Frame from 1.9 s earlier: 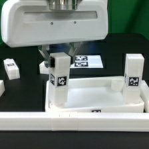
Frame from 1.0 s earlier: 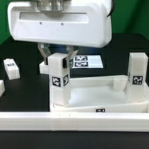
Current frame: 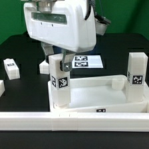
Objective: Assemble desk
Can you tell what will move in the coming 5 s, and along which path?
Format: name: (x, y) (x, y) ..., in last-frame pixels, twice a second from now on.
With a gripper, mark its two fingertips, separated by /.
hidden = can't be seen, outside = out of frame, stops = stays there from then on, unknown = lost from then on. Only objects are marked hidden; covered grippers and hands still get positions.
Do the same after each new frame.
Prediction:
gripper: (54, 65)/(62, 68) (47, 64)/(73, 68) (45, 66)/(78, 66) (48, 67)/(74, 65) (54, 67)/(68, 65) (52, 66)/(66, 67) (52, 66)/(62, 68) (55, 65)/(61, 69) (47, 65)/(70, 70) (42, 67)/(74, 68) (45, 68)/(77, 66)

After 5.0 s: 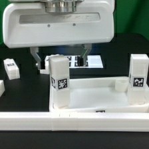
white desk leg: (138, 80) (138, 80) (138, 80) (139, 81) (139, 81) (139, 81) (139, 81) (139, 81) (139, 81) (139, 81) (140, 83)
gripper: (45, 68)/(77, 66) (54, 68)/(68, 67) (53, 68)/(67, 68) (53, 67)/(65, 69) (57, 67)/(63, 70) (55, 66)/(67, 72) (47, 67)/(74, 71) (44, 69)/(77, 69) (45, 70)/(77, 67) (51, 70)/(69, 68) (53, 69)/(68, 69)

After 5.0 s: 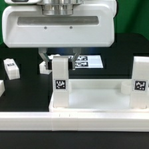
gripper: (53, 69)/(68, 69) (54, 69)/(66, 71) (56, 68)/(63, 72) (57, 68)/(62, 72) (46, 67)/(73, 72) (45, 70)/(78, 70) (46, 70)/(78, 69) (54, 70)/(69, 69) (53, 70)/(67, 71) (54, 69)/(63, 72) (56, 69)/(61, 73)

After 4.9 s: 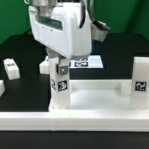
gripper: (56, 69)/(61, 73) (52, 67)/(67, 75) (46, 69)/(76, 73) (44, 71)/(77, 70) (47, 71)/(72, 70) (52, 71)/(67, 71) (51, 70)/(65, 71) (50, 69)/(64, 71) (52, 59)/(78, 64) (72, 57)/(96, 63) (72, 57)/(96, 63)

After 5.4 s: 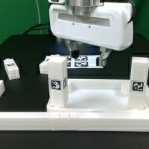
white desk leg: (58, 82) (58, 82) (58, 82) (58, 82) (58, 82) (58, 82) (59, 82) (60, 81) (61, 77) (69, 78) (88, 75)
white desk top: (98, 98) (98, 98) (98, 98) (98, 98) (98, 98) (98, 98) (98, 98) (98, 95) (91, 89) (90, 88) (91, 86)
white desk leg: (138, 84) (138, 84) (138, 84) (138, 84) (138, 84) (138, 83) (138, 82) (138, 78) (130, 69) (129, 65) (124, 59)
gripper: (77, 59)/(99, 65) (80, 60)/(99, 67) (84, 62)/(94, 71) (90, 63)/(93, 73) (86, 73)/(89, 85) (84, 78)/(86, 88) (84, 82)/(84, 84) (80, 80)/(80, 82) (72, 77)/(73, 78) (67, 77)/(68, 78) (65, 78)/(67, 79)

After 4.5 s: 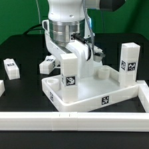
white desk leg: (69, 78) (88, 75) (106, 73) (111, 69) (113, 65) (115, 61) (113, 59) (110, 57) (106, 56) (111, 59) (125, 61)
white desk top: (90, 88) (91, 86) (92, 85) (89, 84) (86, 83) (83, 83) (80, 83) (77, 84) (75, 86) (81, 90) (95, 94)
white desk leg: (129, 65) (124, 59) (118, 52) hidden hidden hidden hidden (53, 52) (49, 54) (50, 58) (62, 61)
gripper: (67, 77)/(68, 78) (65, 78)/(67, 79) (64, 79)/(66, 80) (66, 86)/(68, 86) (64, 87)/(67, 86) (65, 89)/(68, 88) (73, 92)/(74, 91) (73, 93)/(74, 92) (83, 96)/(84, 95) (91, 100)/(91, 98) (110, 105)/(109, 104)

